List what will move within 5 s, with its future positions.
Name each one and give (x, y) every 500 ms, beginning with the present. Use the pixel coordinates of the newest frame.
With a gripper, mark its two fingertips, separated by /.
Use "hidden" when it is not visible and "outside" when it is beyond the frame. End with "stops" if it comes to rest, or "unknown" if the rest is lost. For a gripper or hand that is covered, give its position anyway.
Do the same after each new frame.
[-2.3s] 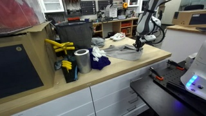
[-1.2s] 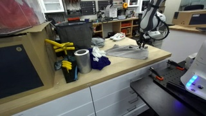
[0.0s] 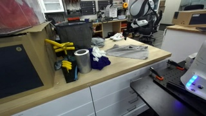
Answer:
gripper: (133, 37)/(125, 40) (130, 39)/(123, 41) (131, 41)/(124, 43) (128, 42)/(121, 43) (122, 43)/(119, 44) (119, 46)/(119, 46) (118, 45)/(118, 45) (113, 44)/(113, 44) (111, 43)/(109, 43) (116, 38)/(110, 39) (124, 36)/(117, 38)

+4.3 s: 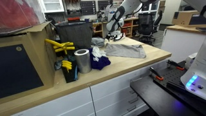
gripper: (114, 41)/(109, 41) (121, 35)/(114, 37) (129, 37)/(123, 40) (136, 38)/(130, 41) (140, 41)/(133, 45) (141, 43)/(135, 47) (141, 44)/(134, 48) (139, 45)/(135, 48) (138, 47)/(137, 47) (137, 47)/(137, 47) (135, 40)/(135, 40)

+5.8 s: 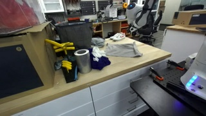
gripper: (134, 31)/(130, 33) (134, 40)/(130, 41) (132, 45)/(132, 45) (136, 46)/(135, 46) (140, 47)/(140, 47) (141, 51)/(141, 51) (139, 53)/(139, 53) (142, 54)/(142, 54) (152, 55)/(152, 55) (146, 51)/(146, 51) (132, 42)/(130, 43)

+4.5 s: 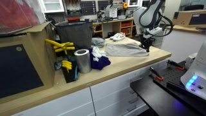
gripper: (148, 52)/(148, 52) (132, 42)/(131, 43) (124, 39)/(119, 40) (118, 40)/(111, 40) (115, 45)/(110, 45) (112, 49)/(112, 49) (111, 50)/(111, 50) (111, 52)/(111, 52) (110, 55)/(110, 55) (110, 55)/(110, 55) (110, 51)/(106, 50)

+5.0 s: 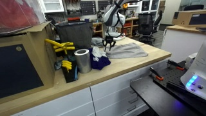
gripper: (110, 51)/(106, 50) (113, 40)/(107, 40) (119, 36)/(118, 36) (119, 41)/(119, 41) (117, 46)/(117, 46) (117, 47)/(116, 47) (117, 46)/(117, 46) (116, 45)/(116, 45) (114, 42)/(114, 42) (114, 39)/(110, 39) (123, 38)/(117, 39)

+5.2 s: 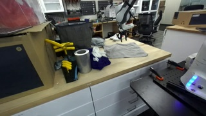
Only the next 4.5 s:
grey cloth: (125, 51) (125, 51) (125, 51) (125, 51) (127, 51) (130, 51) (131, 52) stops
gripper: (126, 40)/(122, 42) (130, 46)/(130, 46) (135, 52)/(135, 52) (141, 53)/(141, 54) (147, 53)/(147, 53) (152, 53)/(152, 53) (148, 47)/(143, 49) (143, 40)/(134, 44) (138, 32)/(130, 35) (137, 20)/(128, 23)

